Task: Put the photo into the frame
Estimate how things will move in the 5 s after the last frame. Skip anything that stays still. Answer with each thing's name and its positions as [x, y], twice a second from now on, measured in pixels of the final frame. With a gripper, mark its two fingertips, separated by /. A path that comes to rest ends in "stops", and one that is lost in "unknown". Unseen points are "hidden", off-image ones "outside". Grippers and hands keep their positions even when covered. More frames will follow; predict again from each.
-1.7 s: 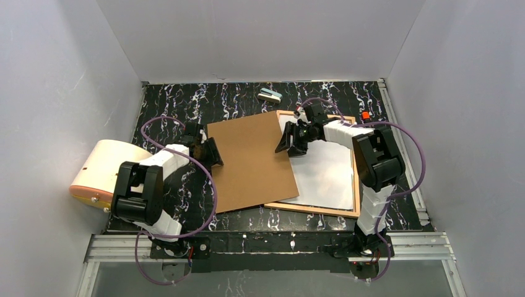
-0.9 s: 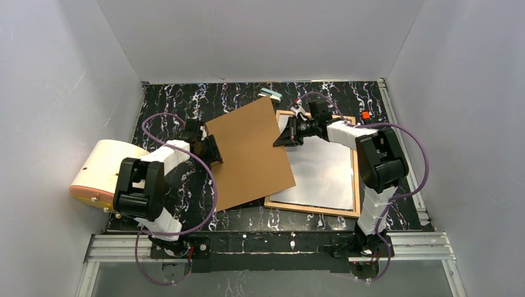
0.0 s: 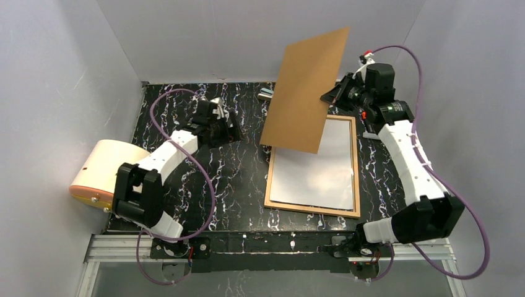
brown backing board: [304, 93] [338, 90] [362, 88] [352, 88] [340, 91] [327, 101] [311, 119] [305, 112] [291, 73] [262, 52] [253, 52]
wooden picture frame: [313, 163] [313, 163] [313, 163] [293, 165] [278, 167] stops
white photo sheet: [313, 162] [313, 162] [313, 162] [293, 163] [278, 165] stops
robot's left gripper: [228, 143]/[245, 137] [264, 155]/[277, 155] [267, 156]/[272, 156] [249, 156]/[254, 155] [229, 167]/[235, 166] [224, 161]/[236, 158] [228, 135]/[248, 129] [252, 115]/[269, 107] [257, 69]/[274, 61] [252, 30]/[269, 26] [233, 49]/[245, 38]
robot's right gripper: [322, 96]/[322, 96] [362, 93]/[362, 93] [366, 96]/[366, 96] [361, 94]/[361, 94] [348, 93]/[349, 93] [340, 99]/[340, 99] [325, 107]/[325, 107] [318, 108]/[318, 108] [307, 80]/[307, 80] [272, 59]/[272, 59] [253, 62]/[253, 62]

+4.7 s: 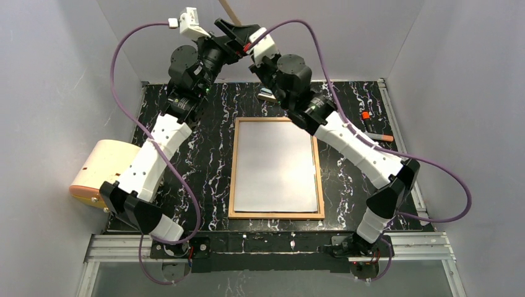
brown backing board: [252, 47] [254, 54] [257, 62] [260, 75] [265, 96] [270, 118] [273, 139] [275, 153] [278, 156] stops
robot's left gripper: [240, 34]/[256, 25] [234, 52]/[240, 46] [237, 59]/[237, 59] [232, 52]/[232, 52] [245, 53]/[245, 53] [247, 85]/[247, 85] [246, 111]/[246, 111] [248, 130]/[248, 130] [252, 131]/[252, 131] stops
robot's right gripper: [261, 56]/[261, 56] [251, 67]/[251, 67] [249, 78]/[255, 72] [246, 99]/[264, 74] [287, 72]/[312, 59] [328, 88]/[342, 102] [325, 116]/[335, 131] [322, 139]/[331, 150] [322, 143]/[331, 153] [321, 149]/[330, 159] [318, 153]/[327, 161]

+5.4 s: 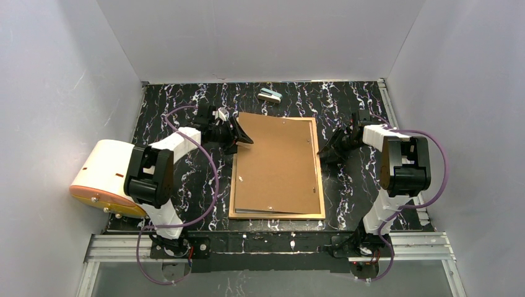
brown backing board: [276, 164] [276, 166] [276, 166] [278, 166] [278, 167] [277, 167] [269, 166] stops
wooden picture frame: [276, 168] [276, 168] [277, 168] [278, 167] [278, 167] [277, 167] [269, 166] stops
robot's left gripper: [246, 150]/[253, 142] [240, 154]/[251, 145] [240, 158]/[253, 148] [244, 155]/[256, 146] [236, 149]/[253, 140] [228, 158]/[246, 151] [223, 163]/[240, 157] [215, 158]/[232, 151] [218, 174]/[223, 172] stops
robot's right gripper: [318, 153]/[326, 161] [317, 153]/[325, 162] [317, 154]/[324, 162] [318, 156]/[322, 161] [318, 156]/[323, 162] [313, 155]/[321, 162] [299, 152]/[307, 157] [304, 133]/[314, 137] [255, 163]/[259, 164] [237, 179]/[240, 179] [227, 183]/[230, 184]

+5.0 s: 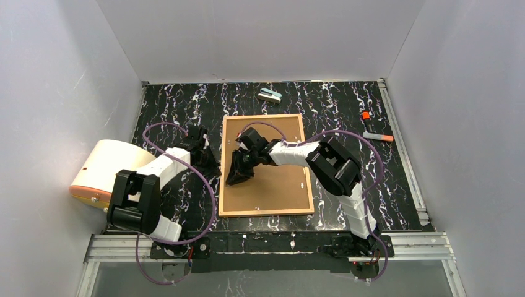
robot's left gripper: [222, 173]/[222, 173] [222, 173]/[222, 173] [222, 173]/[222, 173] [221, 172]/[221, 172] [221, 172]/[221, 172] [231, 180]/[231, 179] [233, 182]/[233, 182] [233, 183]/[233, 183] [232, 183]/[232, 183] [232, 183]/[232, 183] [229, 176]/[238, 171]
robot's right gripper: [226, 183]/[230, 184] [226, 183]/[228, 184] [225, 183]/[227, 184] [223, 183]/[225, 183] [225, 183]/[225, 183] [236, 180]/[240, 181] [239, 185]/[239, 186] [239, 186]/[239, 186] [237, 185]/[239, 186] [238, 184]/[240, 185] [251, 159]/[256, 162]

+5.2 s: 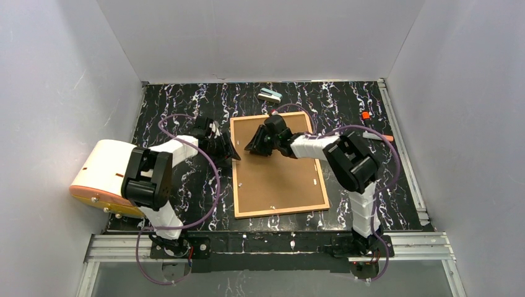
robot's left gripper: [230, 165]/[239, 158] [234, 155]/[236, 153] [235, 155]/[236, 154] [235, 155]/[237, 154] [235, 154]/[237, 153] [235, 154]/[237, 153] [232, 153]/[237, 151] [233, 151]/[235, 150] [233, 150]/[235, 150] [233, 150]/[234, 149] [229, 150]/[239, 144]
robot's right gripper: [245, 148]/[251, 151] [237, 139]/[241, 141] [238, 138]/[241, 140] [236, 138]/[239, 140] [236, 137]/[238, 139] [235, 135]/[236, 137] [243, 131]/[246, 135] [239, 136]/[241, 138] [235, 137]/[237, 139] [237, 136]/[239, 139] [272, 117]/[280, 122]

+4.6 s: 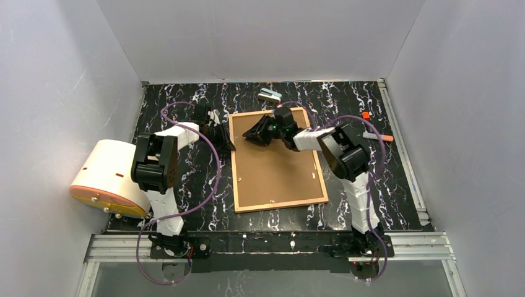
robot's left gripper: [232, 150]/[235, 149] [228, 151]/[238, 145] [226, 160]/[234, 155] [228, 164]/[233, 161] [229, 163]/[233, 161] [230, 164]/[233, 162] [230, 164]/[233, 162] [226, 165]/[236, 160] [225, 156]/[235, 149] [227, 153]/[236, 147] [230, 150]/[236, 146]
robot's right gripper: [244, 133]/[247, 137] [284, 121]/[298, 128] [305, 157]/[323, 158] [308, 172]/[323, 172] [309, 175]/[323, 175] [315, 176]/[322, 176] [315, 176]/[321, 175] [304, 159]/[322, 160] [297, 124]/[313, 127] stops

